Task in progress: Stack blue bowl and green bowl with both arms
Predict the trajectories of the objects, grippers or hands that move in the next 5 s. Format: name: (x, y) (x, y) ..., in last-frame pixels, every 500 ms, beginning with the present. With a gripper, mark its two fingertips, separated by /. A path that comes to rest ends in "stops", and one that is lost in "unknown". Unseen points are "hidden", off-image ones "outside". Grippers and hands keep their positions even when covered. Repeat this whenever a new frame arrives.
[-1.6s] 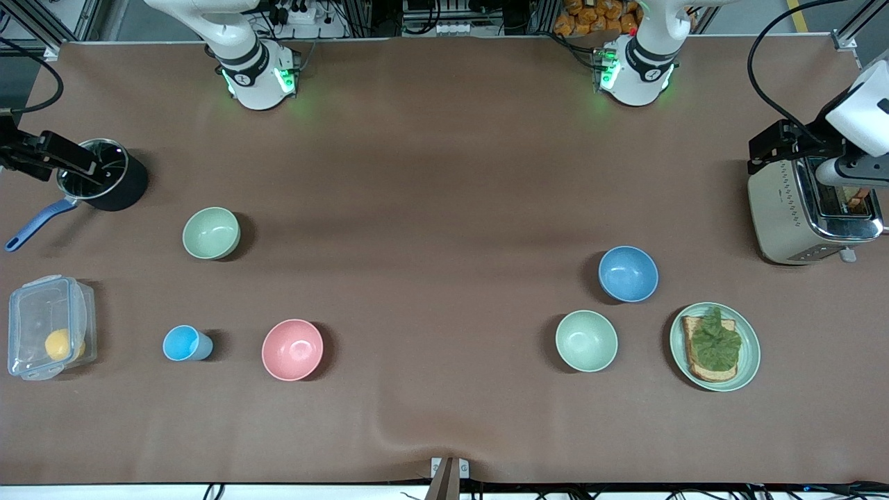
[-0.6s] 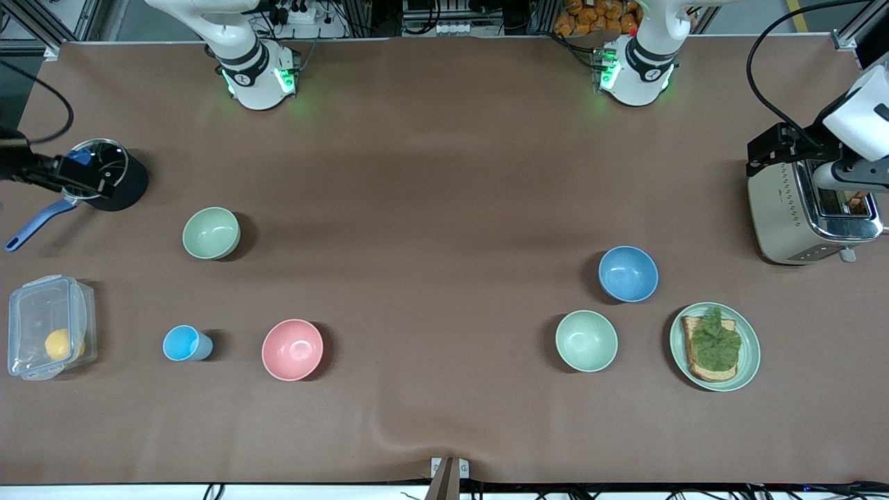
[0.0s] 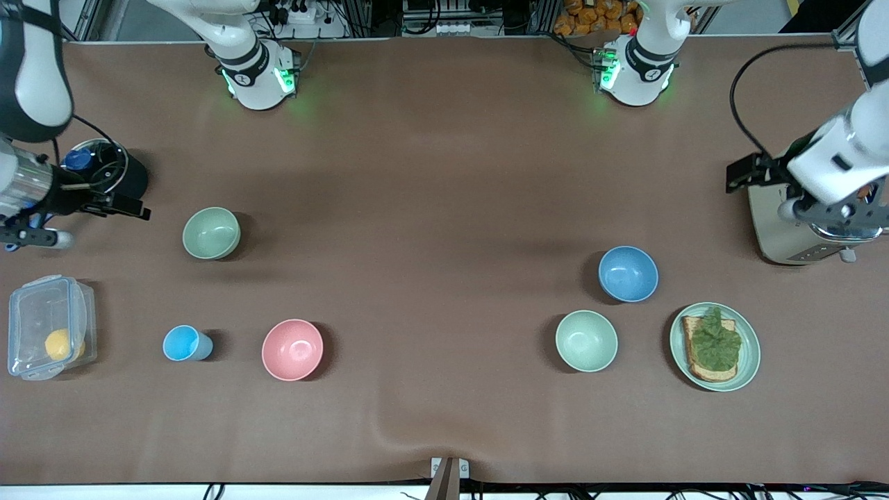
green bowl: (211, 233) (211, 233) (211, 233) (211, 233) (210, 233) (210, 232) (216, 229) (271, 231) (331, 233) (387, 233) (432, 233)
blue bowl: (628, 274) (628, 274) (628, 274) (628, 274) (628, 274) (628, 276) (628, 283) (606, 278) (582, 273) (557, 267) (546, 263)
robot's left gripper: (729, 189)/(784, 195) (694, 245)/(738, 248) (667, 267)/(707, 270) (643, 272)/(680, 274) (631, 278)/(667, 278) (633, 282)/(655, 282) (650, 284)/(653, 284) (636, 283)/(639, 283) (605, 272)/(608, 272) (576, 263)/(578, 263) (566, 259)/(568, 258)
robot's right gripper: (108, 213)/(147, 215) (148, 215)/(180, 218) (160, 220)/(187, 223) (170, 226)/(191, 228) (175, 229)/(191, 231) (184, 230)/(185, 230) (192, 224)/(193, 225) (227, 224)/(228, 224) (298, 223)/(299, 224) (369, 216)/(369, 217) (424, 214)/(425, 215)

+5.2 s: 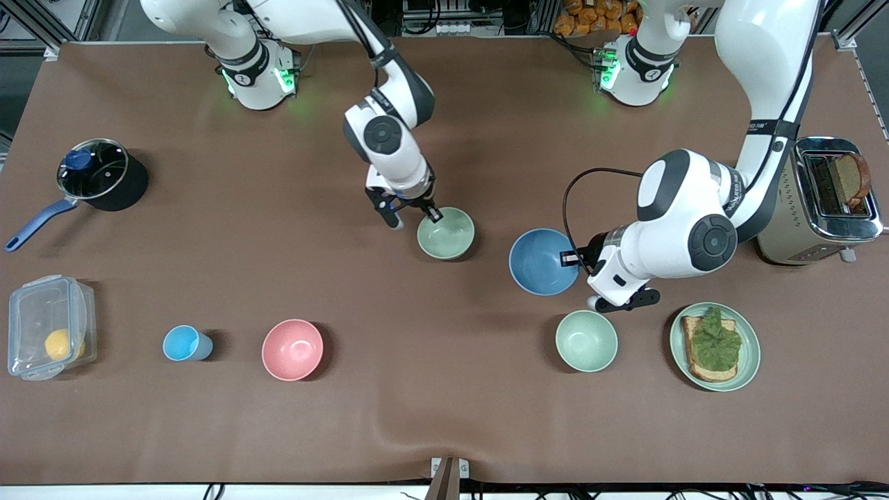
blue bowl: (543, 261) (534, 257) (504, 245) (474, 233) (458, 232) (444, 232) stops
robot's left gripper: (566, 259)/(568, 258) (557, 255)/(559, 254) (535, 244)/(538, 244) (498, 230)/(501, 229) (473, 228)/(476, 228) (465, 227)/(469, 227) (453, 233)/(481, 230) (508, 257)/(549, 251) (596, 286)/(641, 276) (685, 257)/(737, 253) (715, 224)/(771, 218)
robot's right gripper: (432, 214)/(433, 215) (431, 215)/(435, 221) (396, 211)/(412, 240) (391, 218)/(403, 253) (398, 231)/(407, 265) (405, 231)/(414, 264) (404, 231)/(413, 264) (401, 226)/(411, 259) (333, 216)/(350, 249) (277, 206)/(303, 237) (246, 207)/(276, 235)

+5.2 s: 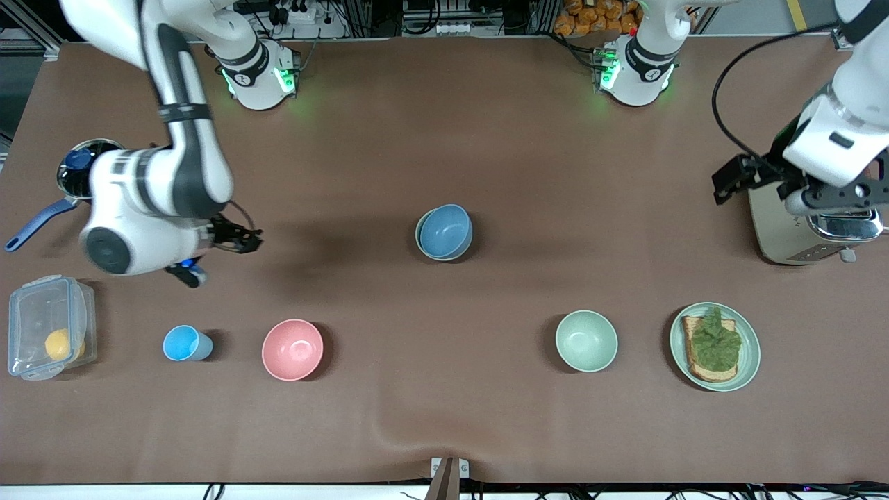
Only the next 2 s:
robot's left gripper: (718, 200)/(776, 194) (727, 180)/(787, 178) (729, 178)/(788, 178) (726, 171)/(785, 172) (726, 170)/(784, 171)
robot's right gripper: (225, 207)/(257, 232) (158, 201)/(197, 219) (100, 196)/(144, 203) (38, 190)/(89, 195) (28, 170)/(85, 172)

